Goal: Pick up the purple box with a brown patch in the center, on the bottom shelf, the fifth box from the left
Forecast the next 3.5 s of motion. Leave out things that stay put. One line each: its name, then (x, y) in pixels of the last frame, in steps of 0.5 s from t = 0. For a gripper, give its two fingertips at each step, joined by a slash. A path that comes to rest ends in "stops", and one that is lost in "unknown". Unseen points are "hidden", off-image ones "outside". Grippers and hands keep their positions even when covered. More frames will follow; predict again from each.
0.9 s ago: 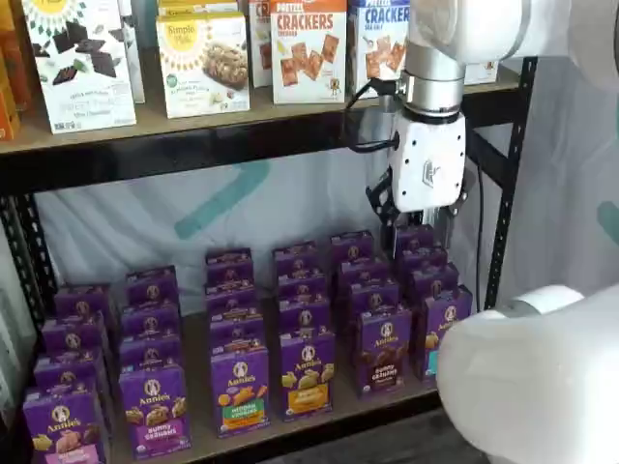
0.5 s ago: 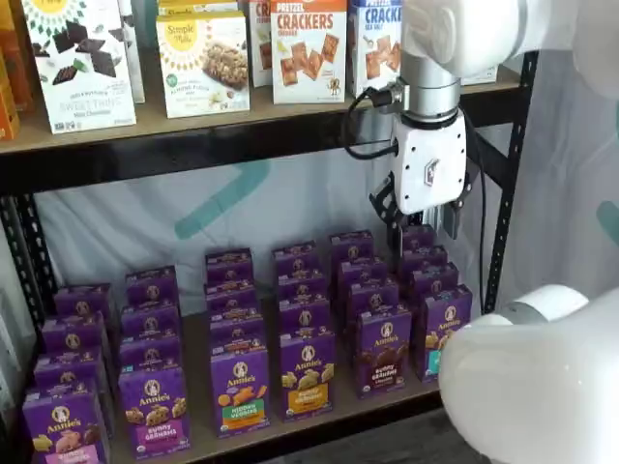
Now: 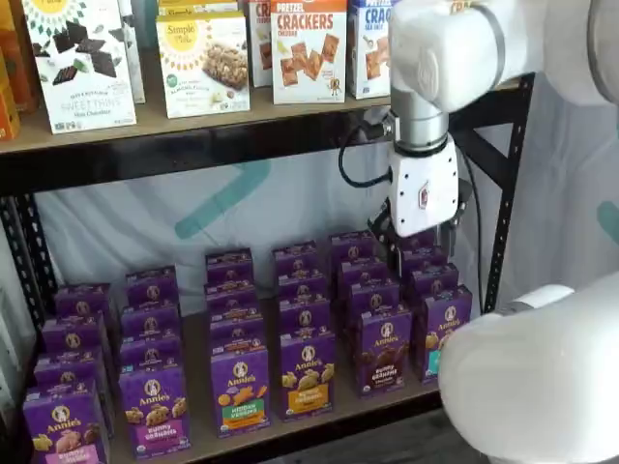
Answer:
white robot gripper with black fingers: (398, 276)/(451, 256) (395, 301)/(445, 280) (387, 315)/(436, 297) (380, 326)/(428, 311) (376, 329)/(422, 317) (375, 327)/(420, 316) stops

